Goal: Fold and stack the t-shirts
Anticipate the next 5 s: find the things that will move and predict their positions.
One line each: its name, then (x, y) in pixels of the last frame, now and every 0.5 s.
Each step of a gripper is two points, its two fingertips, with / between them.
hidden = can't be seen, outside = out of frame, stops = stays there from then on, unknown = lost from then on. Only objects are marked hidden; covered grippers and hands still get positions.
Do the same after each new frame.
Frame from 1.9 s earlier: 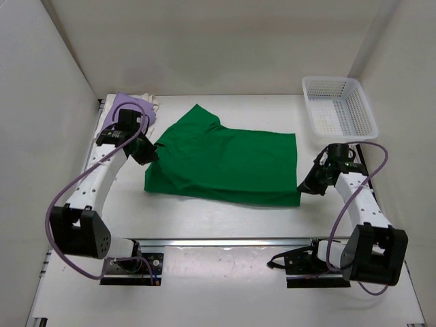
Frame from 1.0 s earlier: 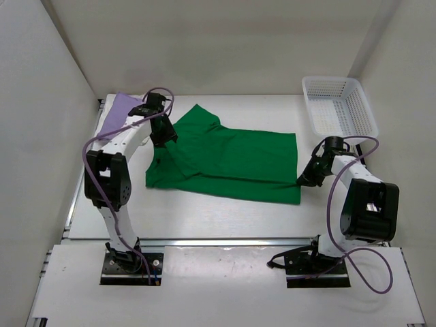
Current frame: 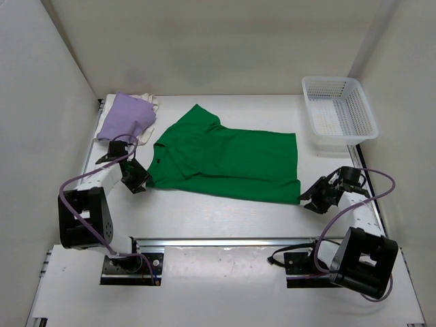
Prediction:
green t-shirt: (220, 160) (220, 160) (218, 166) (216, 170) stops
robot's left gripper: (145, 190)/(153, 182) (149, 186)/(153, 181) (144, 192)/(145, 191) (122, 201)/(141, 187) (171, 188)/(172, 188) (180, 189)/(185, 182) (177, 192)/(181, 185) (179, 193)/(182, 189) (186, 181)/(187, 180) (193, 173)/(195, 170) (198, 168)/(203, 163)
robot's right gripper: (299, 199)/(303, 204) (295, 200)/(297, 204) (299, 205)/(299, 205) (298, 200)/(304, 208) (284, 184)/(291, 190) (262, 195)/(269, 198) (264, 192)/(271, 196) (265, 194)/(272, 198) stops

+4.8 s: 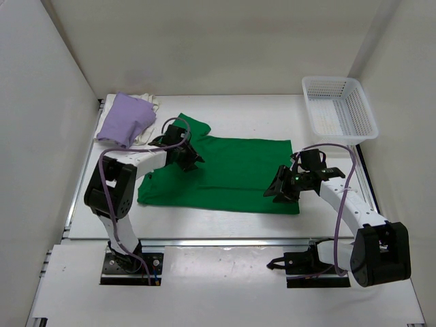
robot's left gripper: (197, 167)/(204, 161) (186, 113)/(187, 112) (179, 112)/(189, 108) (172, 113)/(183, 109) (176, 115)/(185, 112) (181, 113)/(181, 113) (176, 106)/(176, 106) (180, 110)/(180, 110) (180, 110)/(180, 110) (180, 111)/(180, 111) (169, 115)/(169, 115)
robot's right gripper: (265, 195)/(272, 199) (271, 192)/(271, 192) (270, 185)/(270, 185) (268, 189)/(268, 189) (267, 190)/(267, 190) (272, 180)/(274, 181) (288, 150)/(292, 153) (289, 136)/(294, 138) (290, 139)/(292, 140) (290, 138)/(290, 138) (292, 149)/(292, 149)

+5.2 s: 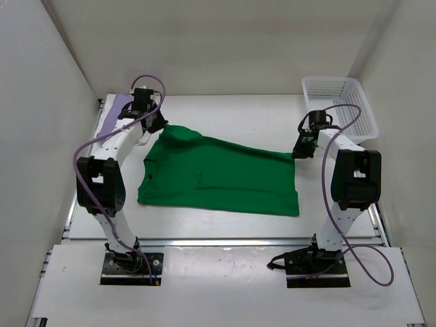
green t-shirt: (217, 174) (217, 178) (218, 183) stops
robot's left gripper: (164, 125)/(164, 125) (158, 134)/(158, 134) (153, 159)/(153, 159) (151, 181)/(151, 181) (143, 181)/(150, 177) (164, 157)/(169, 155) (156, 165)/(161, 161) (156, 166)/(160, 162) (156, 166)/(160, 162) (154, 166)/(163, 159) (155, 156)/(165, 149)
robot's right gripper: (293, 156)/(293, 156) (295, 163)/(295, 163) (297, 170)/(297, 170) (297, 174)/(297, 174) (296, 174)/(300, 176) (224, 164)/(224, 164) (185, 154)/(189, 154) (179, 162)/(184, 161) (187, 152)/(193, 151) (212, 165)/(220, 162) (200, 168)/(204, 167)

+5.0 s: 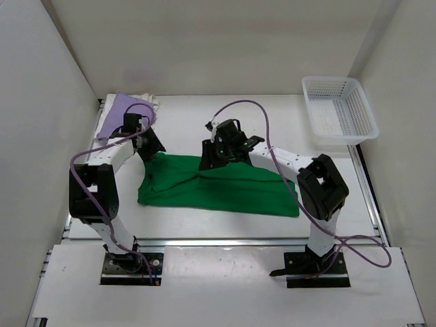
robot's left gripper: (155, 156)/(165, 149) (155, 160)/(164, 154) (154, 161)/(164, 156) (155, 162)/(164, 158) (156, 167)/(165, 162) (156, 171)/(165, 166) (155, 172)/(164, 168) (155, 171)/(164, 166) (151, 163)/(160, 158) (166, 172)/(175, 168) (159, 168)/(168, 163)
robot's right gripper: (200, 168)/(204, 167) (190, 157)/(193, 157) (181, 162)/(184, 162) (184, 164)/(188, 163) (186, 166)/(190, 165) (185, 169)/(186, 169) (187, 173)/(187, 173) (195, 190)/(196, 189) (193, 182)/(194, 182) (192, 184)/(193, 184) (203, 196)/(203, 196)

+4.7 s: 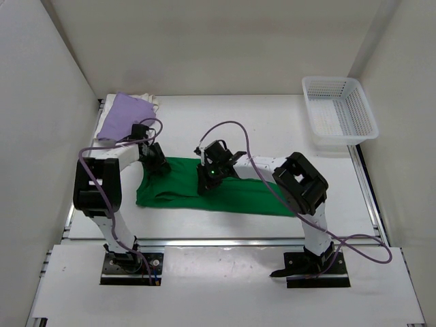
green t-shirt: (217, 186) (216, 185) (215, 185) (213, 184) (213, 184) (216, 178) (250, 157) (250, 157) (250, 157) (244, 159) (239, 161)
robot's left gripper: (161, 173)/(170, 168) (159, 168)/(169, 162) (160, 193)/(170, 188) (159, 189)/(169, 184) (157, 180)/(166, 175) (163, 175)/(172, 170) (206, 197)/(206, 197) (235, 206)/(242, 204) (255, 221)/(264, 216) (254, 218)/(255, 218) (203, 228)/(216, 222)
robot's right gripper: (198, 192)/(198, 192) (202, 190)/(203, 190) (190, 150)/(194, 149) (182, 154)/(189, 151) (176, 159)/(181, 157) (185, 146)/(185, 146) (245, 108)/(252, 110) (282, 93)/(294, 96) (274, 146)/(285, 148) (271, 161)/(282, 162) (268, 197)/(279, 199)

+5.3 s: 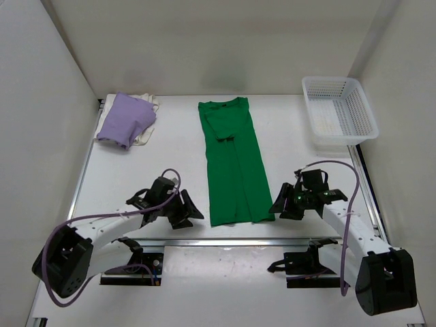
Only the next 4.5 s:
green t-shirt: (236, 162) (236, 162) (235, 164) (233, 170) (234, 155) (236, 147) (236, 144) (236, 144) (237, 149) (237, 159)
robot's left gripper: (193, 225)/(204, 217) (207, 225)/(212, 222) (212, 223)/(214, 222) (200, 228)/(200, 228) (210, 175)/(210, 174) (209, 157)/(209, 157) (200, 145)/(211, 137) (229, 173)/(237, 169) (214, 187)/(221, 183) (195, 206)/(205, 200)
robot's right gripper: (271, 211)/(278, 214) (271, 214)/(274, 216) (270, 216)/(270, 216) (266, 226)/(266, 226) (267, 165)/(267, 165) (265, 144)/(265, 144) (259, 133)/(266, 135) (266, 146)/(266, 146) (261, 177)/(261, 177) (262, 190)/(264, 190)

